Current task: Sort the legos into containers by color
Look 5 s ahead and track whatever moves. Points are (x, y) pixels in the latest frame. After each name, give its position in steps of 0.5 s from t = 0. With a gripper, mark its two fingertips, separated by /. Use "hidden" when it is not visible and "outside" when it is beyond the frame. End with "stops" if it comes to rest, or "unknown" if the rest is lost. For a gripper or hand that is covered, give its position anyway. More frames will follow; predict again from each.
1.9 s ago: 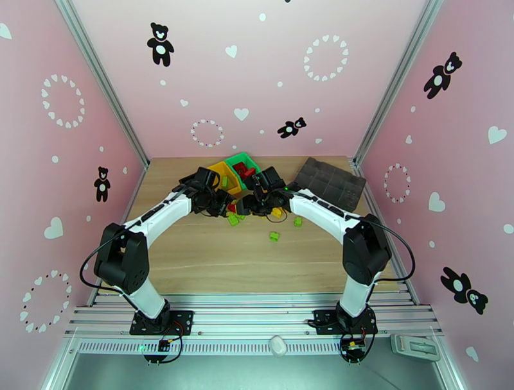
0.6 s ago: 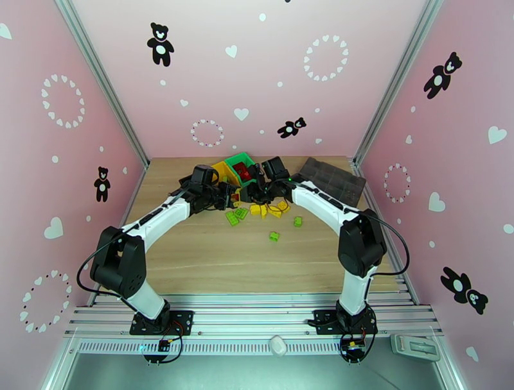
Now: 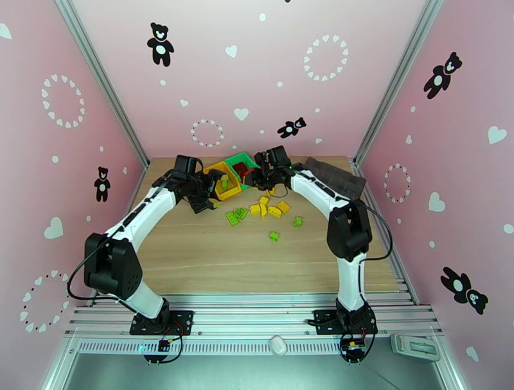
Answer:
left gripper: (218, 206)/(225, 182) (210, 214)/(223, 196) (209, 216)/(226, 203) (226, 209)/(239, 204) (235, 209)/(246, 208) (235, 212)/(244, 211) (234, 214)/(243, 214) (234, 216)/(242, 216) stops
right gripper: (250, 181)/(246, 175) (251, 176)/(244, 169) (255, 172)/(243, 164) (271, 191)/(259, 184) (284, 216)/(270, 209) (283, 224)/(268, 219) (281, 225)/(266, 218) (278, 221)/(263, 216) (272, 217)/(258, 211) (267, 213)/(254, 208) (267, 214)/(254, 208)

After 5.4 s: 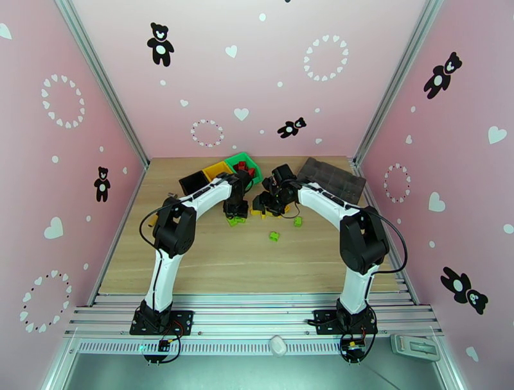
green lego brick: (237, 216) (226, 196) hidden hidden hidden (221, 185) hidden hidden hidden (221, 185) hidden
green lego brick: (243, 217) (243, 217) (243, 217) (243, 217) (243, 217) (243, 217) (244, 215) (238, 204) (230, 189) (225, 181) hidden
left gripper: (233, 217)/(241, 217) (222, 198)/(231, 196) (223, 195)/(233, 193) (224, 194)/(236, 191) (235, 210)/(246, 209) (239, 217)/(248, 217) (240, 216)/(248, 216) (233, 203)/(242, 202) (222, 188)/(234, 185) (218, 183)/(231, 179) (222, 197)/(235, 194)
right gripper: (267, 215)/(255, 209) (263, 210)/(250, 203) (263, 212)/(250, 206) (263, 215)/(250, 209) (276, 227)/(260, 221) (281, 231)/(264, 225) (275, 225)/(258, 220) (268, 215)/(253, 209) (263, 204)/(248, 197) (261, 201)/(247, 194) (265, 210)/(251, 204)

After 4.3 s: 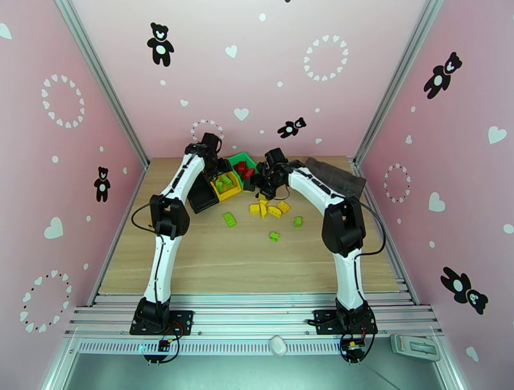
long green lego brick: (230, 219) (230, 219) (230, 219) (230, 219) (230, 219) (230, 219) (232, 201) (227, 181) (225, 186) stops
left gripper: (216, 178)/(229, 174) (220, 192)/(234, 189) (224, 206)/(238, 203) (224, 216)/(238, 213) (225, 221)/(237, 218) (226, 221)/(235, 218) (227, 203)/(236, 200) (221, 180)/(231, 177) (218, 179)/(232, 175) (236, 192)/(249, 190) (262, 221)/(275, 219)
right gripper: (260, 197)/(246, 190) (264, 207)/(249, 201) (267, 216)/(253, 211) (271, 221)/(256, 217) (273, 223)/(257, 220) (270, 222)/(254, 219) (256, 208)/(242, 202) (257, 199)/(242, 192) (264, 206)/(249, 200) (279, 219)/(263, 213) (305, 236)/(287, 228)

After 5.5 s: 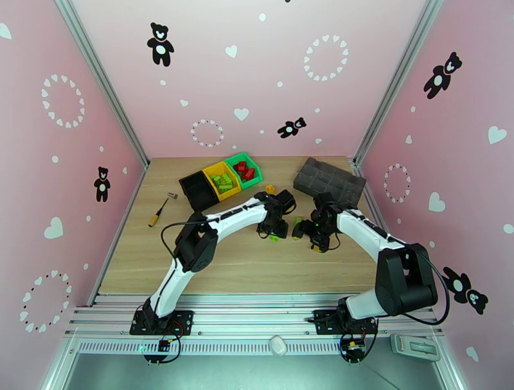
small green lego brick: (274, 236) (274, 236) (272, 236) (250, 206) hidden hidden hidden (217, 177) (217, 177) hidden hidden
small green lego brick: (298, 221) (298, 221) (298, 221) (298, 221) (298, 221) (298, 221) (298, 221) (298, 221) (298, 221) (295, 221) (265, 206)
left gripper: (269, 237)/(282, 237) (269, 238)/(279, 238) (268, 237)/(277, 237) (246, 207)/(254, 206) (242, 200)/(251, 198) (242, 198)/(254, 196) (243, 197)/(256, 195) (245, 213)/(258, 211) (245, 215)/(259, 212) (240, 210)/(254, 205) (226, 199)/(239, 190)
right gripper: (316, 250)/(295, 238) (316, 250)/(295, 238) (313, 246)/(293, 235) (280, 217)/(264, 208) (281, 213)/(265, 205) (292, 216)/(275, 208) (302, 219)/(284, 211) (306, 221)/(289, 215) (305, 222)/(290, 219) (301, 222)/(291, 220) (270, 208)/(262, 204)

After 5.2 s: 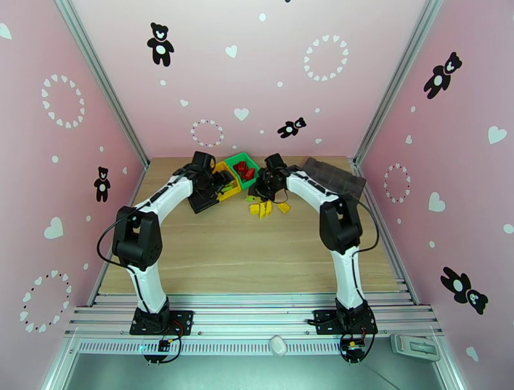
small green lego brick: (251, 199) (240, 188) (233, 183) (228, 183) hidden hidden (228, 183) (228, 183) hidden hidden (228, 183)
yellow lego brick: (255, 209) (255, 209) (255, 209) (255, 209) (255, 209) (255, 209) (255, 209) (254, 209) (248, 204) (221, 193) (201, 186)
left gripper: (220, 193)/(232, 184) (211, 197)/(224, 185) (209, 199)/(222, 187) (211, 199)/(224, 189) (237, 215)/(251, 213) (243, 213)/(257, 212) (249, 212)/(263, 212) (249, 211)/(259, 211) (243, 205)/(253, 205) (215, 195)/(227, 192) (194, 186)/(207, 182)
right gripper: (255, 201)/(248, 197) (243, 190)/(237, 185) (242, 187)/(234, 180) (247, 189)/(237, 181) (292, 201)/(278, 193) (295, 206)/(279, 198) (297, 211)/(281, 203) (295, 213)/(279, 206) (277, 211)/(262, 205) (266, 206)/(252, 200) (260, 201)/(245, 195)

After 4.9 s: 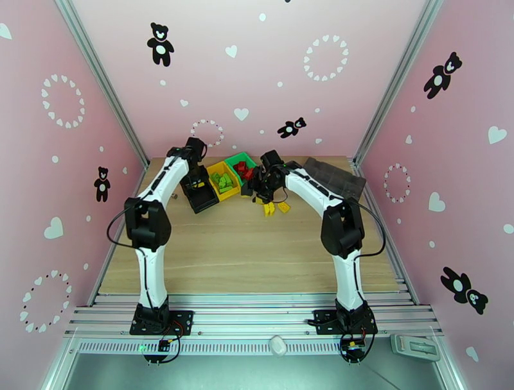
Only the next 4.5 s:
yellow lego brick: (284, 207) (284, 207) (284, 207) (284, 207) (284, 207) (286, 207) (287, 207) (288, 207) (277, 202) (259, 200)
left gripper: (193, 187)/(206, 182) (198, 186)/(212, 182) (216, 195)/(230, 190) (235, 208)/(249, 202) (235, 215)/(251, 208) (235, 214)/(251, 207) (235, 214)/(251, 207) (236, 214)/(251, 207) (239, 204)/(253, 195) (242, 204)/(252, 193)
right gripper: (258, 201)/(243, 196) (270, 200)/(255, 194) (287, 206)/(270, 201) (296, 214)/(278, 210) (296, 213)/(278, 210) (294, 209)/(280, 207) (293, 209)/(282, 208) (292, 209)/(283, 208) (281, 204)/(272, 203) (262, 204)/(256, 199)

